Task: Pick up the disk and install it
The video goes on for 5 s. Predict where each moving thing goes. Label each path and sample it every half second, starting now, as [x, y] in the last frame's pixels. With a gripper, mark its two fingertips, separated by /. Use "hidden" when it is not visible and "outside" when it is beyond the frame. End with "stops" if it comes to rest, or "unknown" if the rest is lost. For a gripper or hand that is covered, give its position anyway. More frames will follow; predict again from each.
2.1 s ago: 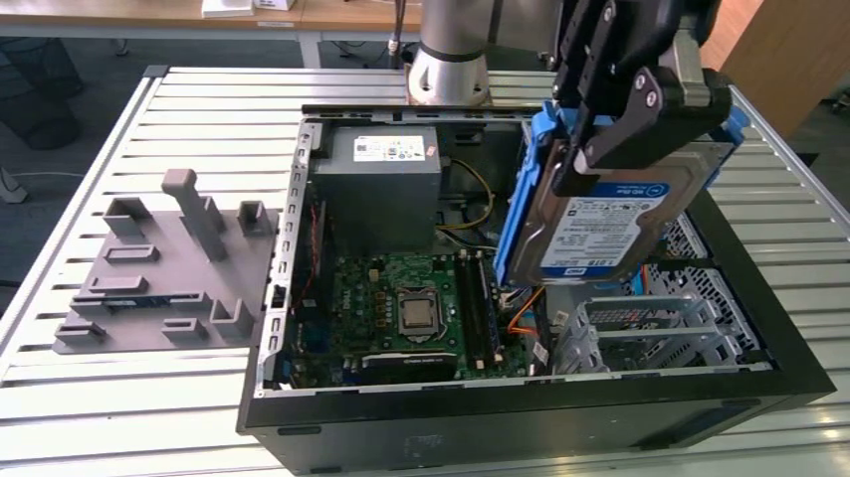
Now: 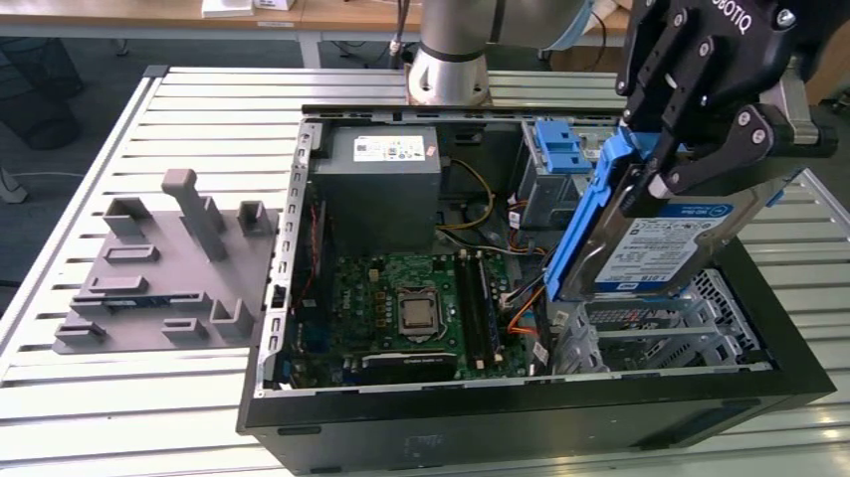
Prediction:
hard disk in blue caddy: [660, 223] [669, 224] [677, 226] [680, 230] [682, 233] [685, 237] [689, 240] [693, 242] [695, 245] [699, 247] [703, 249]
gripper: [619, 176]/[633, 207] [628, 176]/[642, 208] [640, 178]/[656, 209] [645, 183]/[660, 215] [648, 188]/[664, 219] [652, 191]/[668, 222] [656, 194]/[671, 225] [658, 196]/[673, 227] [660, 201]/[676, 232] [667, 204]/[684, 235] [669, 206]/[685, 237]

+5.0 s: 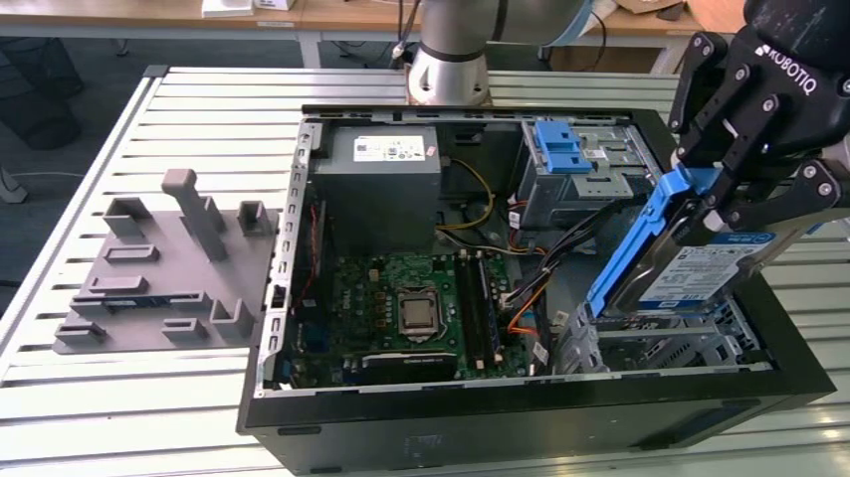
hard disk in blue caddy: [703, 249] [703, 250] [702, 251] [700, 254] [698, 256] [696, 259] [694, 261] [693, 263] [691, 267] [680, 280] [660, 303]
gripper: [669, 206]/[685, 237] [669, 206]/[685, 237] [668, 208]/[685, 239] [669, 209]/[685, 240] [668, 211]/[684, 242] [665, 216]/[681, 246] [662, 220]/[678, 251] [660, 222]/[676, 253] [658, 226]/[674, 256] [654, 232]/[668, 262] [653, 233]/[668, 264]

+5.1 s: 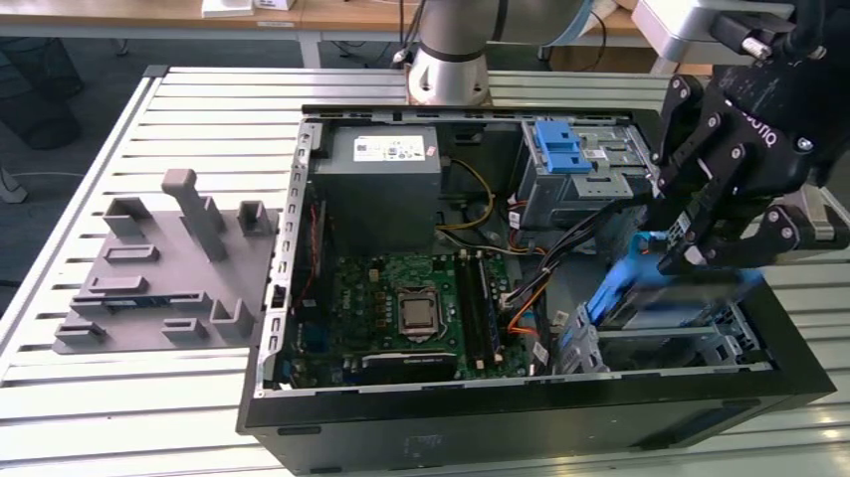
hard disk in blue caddy: [656, 307] [628, 337] stops
gripper: [653, 233]/[668, 264] [650, 231]/[669, 270] [645, 239]/[662, 276] [645, 257]/[652, 273] [643, 271]/[644, 273] [638, 277]/[639, 279] [637, 278]/[638, 280] [637, 278]/[638, 280] [637, 278]/[638, 280] [648, 278]/[649, 280] [673, 278]/[674, 280]

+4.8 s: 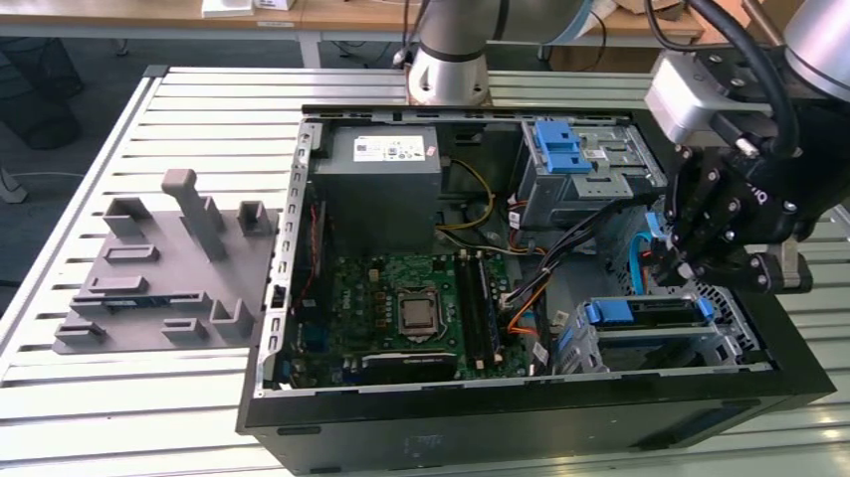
gripper: [662, 278]/[664, 280] [682, 278]/[683, 280] [684, 269]/[685, 271] [683, 263]/[683, 265] [683, 262]/[684, 265] [679, 258]/[684, 267] [673, 254]/[681, 270] [672, 255]/[680, 272] [670, 258]/[678, 275] [669, 266]/[673, 275] [670, 268]/[673, 273]

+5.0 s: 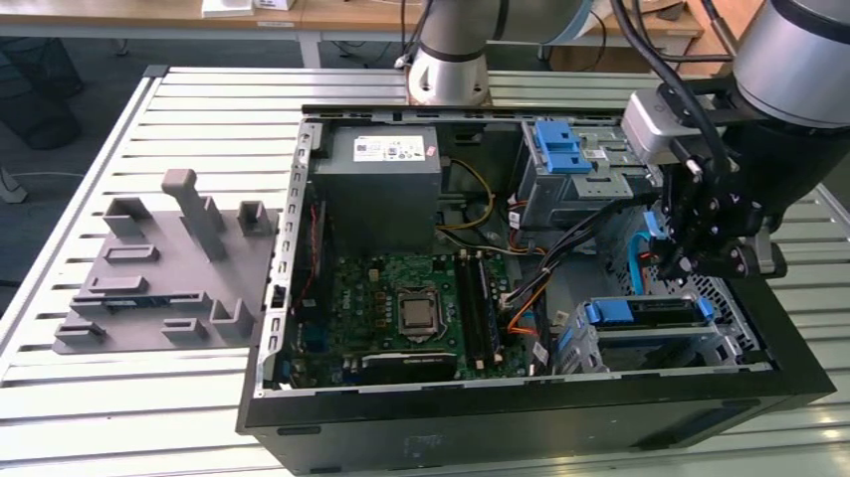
gripper: [670, 268]/[673, 273] [669, 268]/[671, 274] [673, 268]/[676, 274] [673, 272]/[676, 277] [674, 277]/[677, 283] [673, 279]/[676, 285] [675, 284]/[677, 290] [676, 287]/[678, 293] [677, 293]/[679, 299] stops

